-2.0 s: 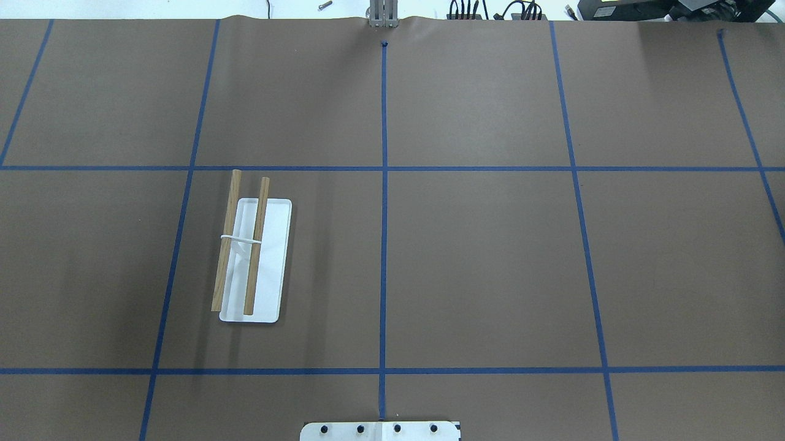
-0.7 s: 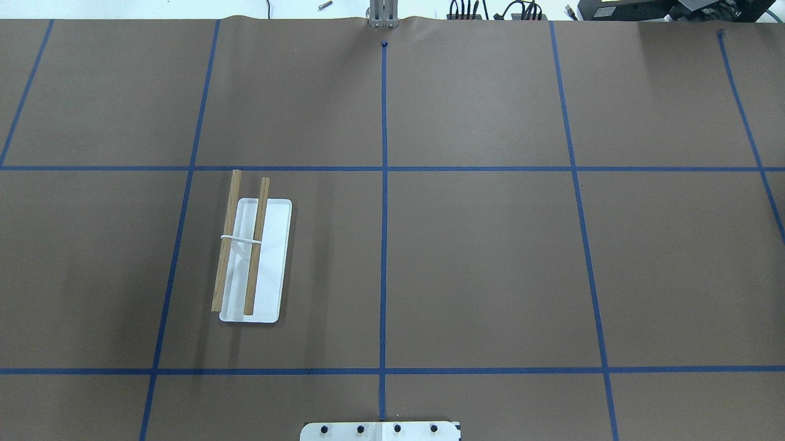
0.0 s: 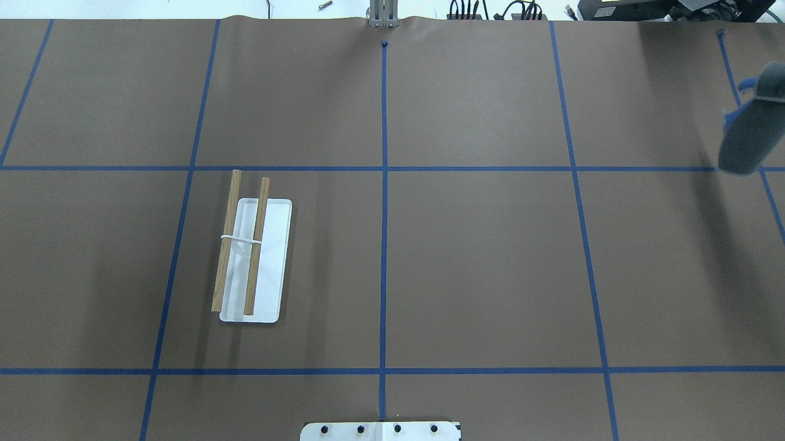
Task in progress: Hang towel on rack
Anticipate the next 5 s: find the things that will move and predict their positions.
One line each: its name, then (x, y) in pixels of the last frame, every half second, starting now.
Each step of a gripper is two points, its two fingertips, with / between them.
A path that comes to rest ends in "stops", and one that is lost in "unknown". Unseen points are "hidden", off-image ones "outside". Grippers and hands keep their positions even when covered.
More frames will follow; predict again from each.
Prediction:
grey and blue towel: (756, 118) (693, 69) (593, 79) (520, 86) (488, 91) (458, 96) (439, 101) (394, 111) (354, 126) (335, 131) (325, 136)
robot's left gripper: outside outside (16, 73)/(48, 36) (46, 79)/(66, 57) (65, 81)/(80, 42) (79, 84)/(87, 24) (111, 84)/(113, 14) (172, 82)/(165, 10) (221, 100)/(214, 29) (250, 122)/(244, 51) (274, 137)/(266, 67)
robot's right gripper: outside (697, 27)/(698, 28) (571, 31)/(572, 33) (524, 45)/(525, 47) (484, 49)/(486, 51) (455, 55)/(457, 56) (428, 60)/(429, 62) (371, 70)/(373, 72) (328, 85)/(330, 87) (302, 90)/(304, 91) (289, 93)/(291, 95)

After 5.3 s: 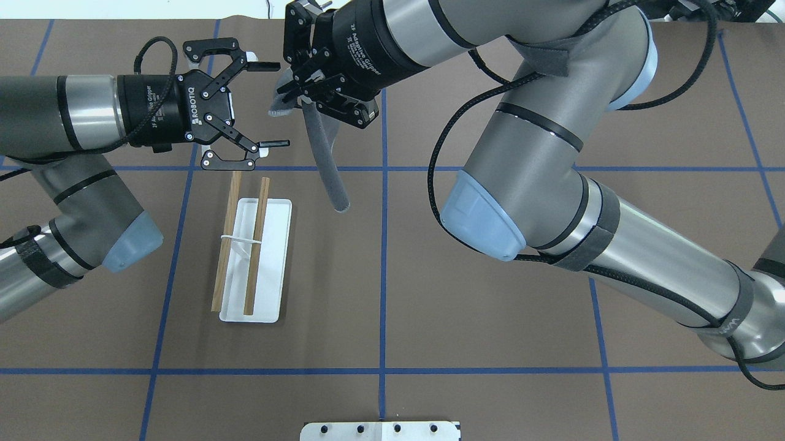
grey and blue towel: (318, 138) (317, 139) (319, 143) (319, 140) (314, 120) (305, 143) (290, 195) (288, 236) (273, 231) (239, 237) (224, 240)
robot's left gripper: (287, 139)/(279, 68) (290, 132)/(280, 63) (294, 105)/(291, 84) (291, 96)/(290, 94) (289, 95)/(289, 92) (285, 112)/(285, 110) (275, 169)/(275, 168) (278, 214)/(279, 213) (262, 207)/(262, 205) (214, 214)/(215, 213) (177, 227)/(177, 226)
robot's right gripper: (285, 93)/(287, 95) (283, 95)/(284, 97) (283, 96)/(285, 98) (284, 97)/(286, 99) (275, 74)/(301, 115) (316, 54)/(358, 124) (408, 79)/(445, 138) (472, 105)/(507, 155) (512, 115)/(544, 162) (519, 109)/(552, 155) (529, 97)/(562, 143)

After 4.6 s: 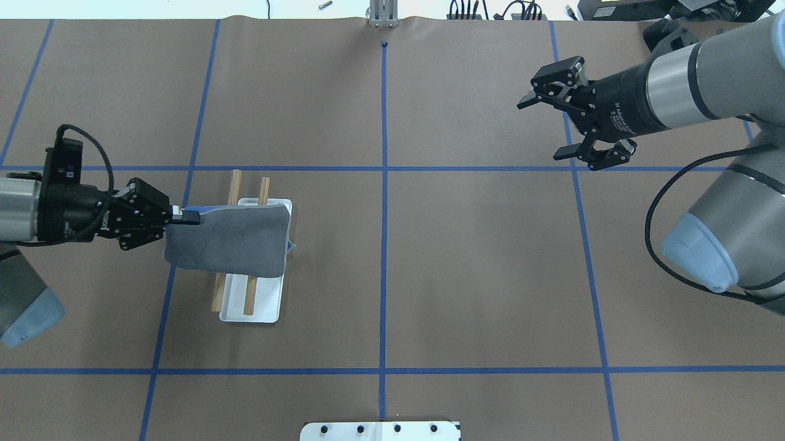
grey and blue towel: (231, 239) (223, 238) (219, 230) (216, 225) (215, 222) (216, 221) (218, 221) (242, 219) (250, 218) stops
robot's left gripper: (201, 220)/(201, 219) (173, 223)/(173, 222) (167, 217)/(167, 216) (163, 218)/(164, 218) (163, 216)/(163, 215) (163, 214)/(163, 213) (159, 217)/(164, 204) (150, 211)/(159, 182) (115, 179)/(127, 157) (23, 159)/(56, 156) outside
robot's right gripper: (521, 106)/(554, 152) (532, 95)/(565, 140) (540, 92)/(573, 135) (548, 89)/(582, 131) (612, 124)/(652, 152) (710, 173)/(759, 181) (743, 177)/outside (749, 175)/outside (752, 173)/outside (757, 178)/outside (770, 182)/outside

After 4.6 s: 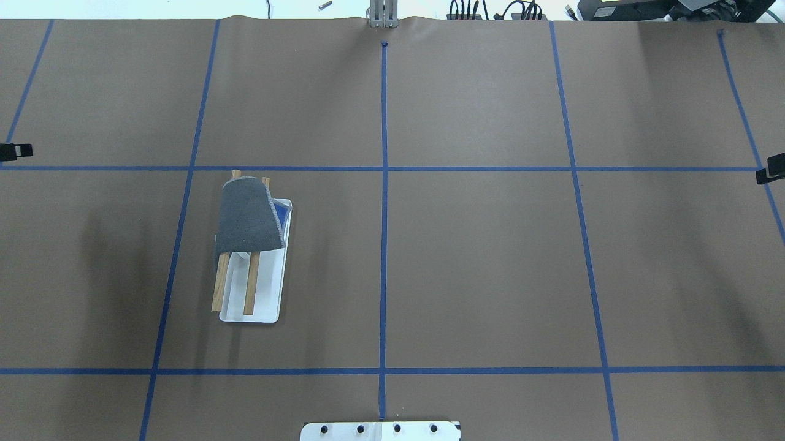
robot's left gripper: outside/(32, 150) outside outside outside outside outside outside outside outside stops
robot's right gripper: (760, 179)/outside (775, 184)/outside outside outside (778, 181)/outside (766, 188)/outside outside outside outside outside outside

